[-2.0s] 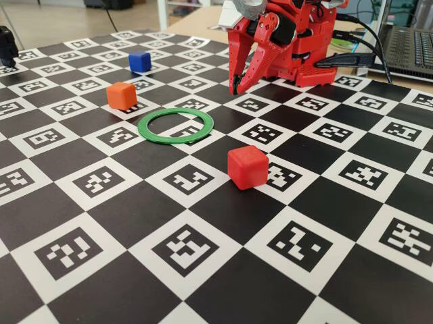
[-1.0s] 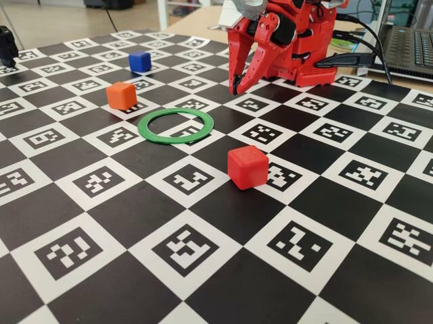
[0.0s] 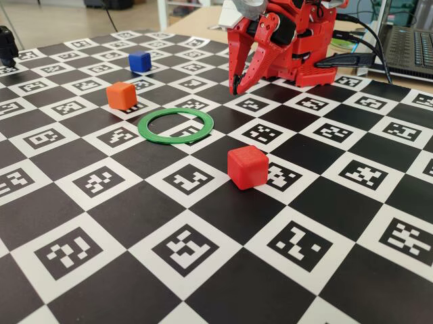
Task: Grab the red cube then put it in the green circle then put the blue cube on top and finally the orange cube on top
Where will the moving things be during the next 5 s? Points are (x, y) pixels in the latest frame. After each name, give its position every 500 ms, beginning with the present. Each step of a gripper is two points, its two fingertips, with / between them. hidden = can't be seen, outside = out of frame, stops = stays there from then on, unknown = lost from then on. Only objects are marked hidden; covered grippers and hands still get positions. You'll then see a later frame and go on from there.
red cube: (248, 167) (248, 167) (248, 167) (248, 167) (248, 167) (248, 167) (248, 167) (248, 167) (244, 168) (229, 139) (210, 104)
red robot gripper: (239, 93)/(233, 95) (258, 39)/(254, 40) outside outside (217, 107)/(276, 87) (214, 166)/(270, 134) (215, 190)/(272, 158) (203, 187)/(271, 165) (190, 183)/(261, 164) (185, 153)/(242, 137) (180, 118)/(222, 104)

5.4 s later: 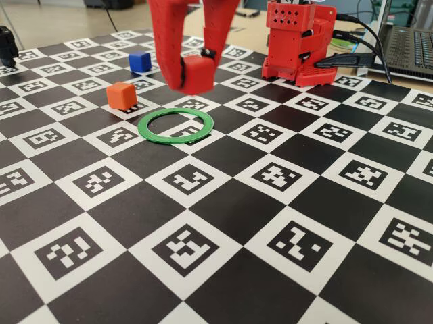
red cube: (196, 75) (170, 61) (176, 97) (172, 111) (175, 113) stops
red robot gripper: (177, 89)/(206, 77) (154, 73)/(183, 62) (162, 107)/(188, 96) (158, 122)/(183, 111) (161, 125)/(186, 113) (165, 126)/(190, 113) (156, 130)/(190, 113) (130, 92)/(178, 77) (105, 50)/(157, 44) (96, 32)/(145, 31) (106, 50)/(151, 46)

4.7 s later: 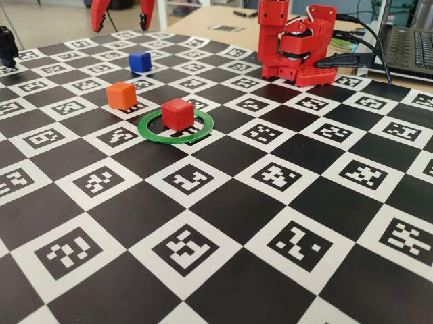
blue cube: (140, 62) (140, 62) (140, 62) (140, 62) (140, 62) (144, 63) (127, 28) (142, 35) (163, 48) (175, 71) (177, 85)
red robot gripper: (97, 32)/(144, 30) (112, 62)/(155, 56) (112, 67)/(153, 60) (115, 71)/(149, 62) (122, 75)/(148, 64) (137, 74)/(151, 63) (116, 40)/(137, 32) (128, 50)/(157, 40) (147, 65)/(178, 55) (159, 87)/(189, 76) (162, 100)/(191, 88)

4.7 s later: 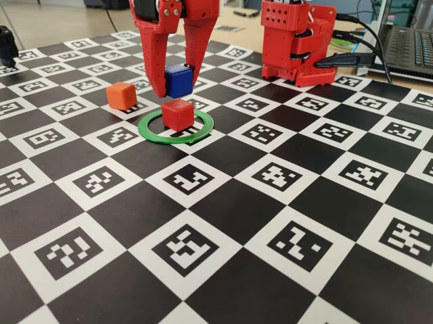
blue cube: (177, 82) (178, 87) (179, 91) stops
orange cube: (122, 96) (122, 96) (122, 96) (122, 96) (122, 96) (122, 96) (122, 96) (122, 96) (122, 96) (122, 96) (124, 74)
red robot gripper: (161, 97)/(190, 85) (163, 103)/(191, 90) (165, 106)/(192, 93) (144, 110)/(193, 94) (117, 76)/(182, 66) (81, 53)/(154, 51) (70, 76)/(140, 71) (74, 99)/(139, 91) (78, 107)/(134, 95) (101, 108)/(131, 95) (111, 86)/(134, 72)

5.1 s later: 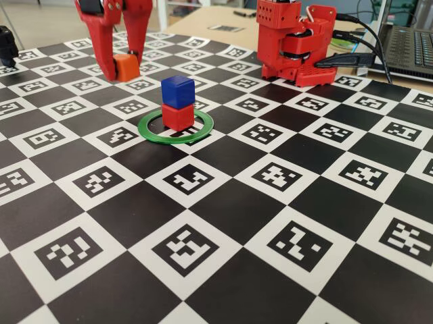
orange cube: (124, 68) (135, 44) (155, 47) (172, 55) (177, 65) stops
red robot gripper: (112, 80)/(135, 67) (118, 56)/(148, 46) (138, 60)/(169, 50) (154, 69)/(185, 57) (160, 80)/(189, 67) (144, 81)/(189, 66) (140, 47)/(194, 43) (182, 38)/(200, 33) (212, 66)/(211, 64) (229, 90)/(223, 91) (235, 93)/(230, 94)

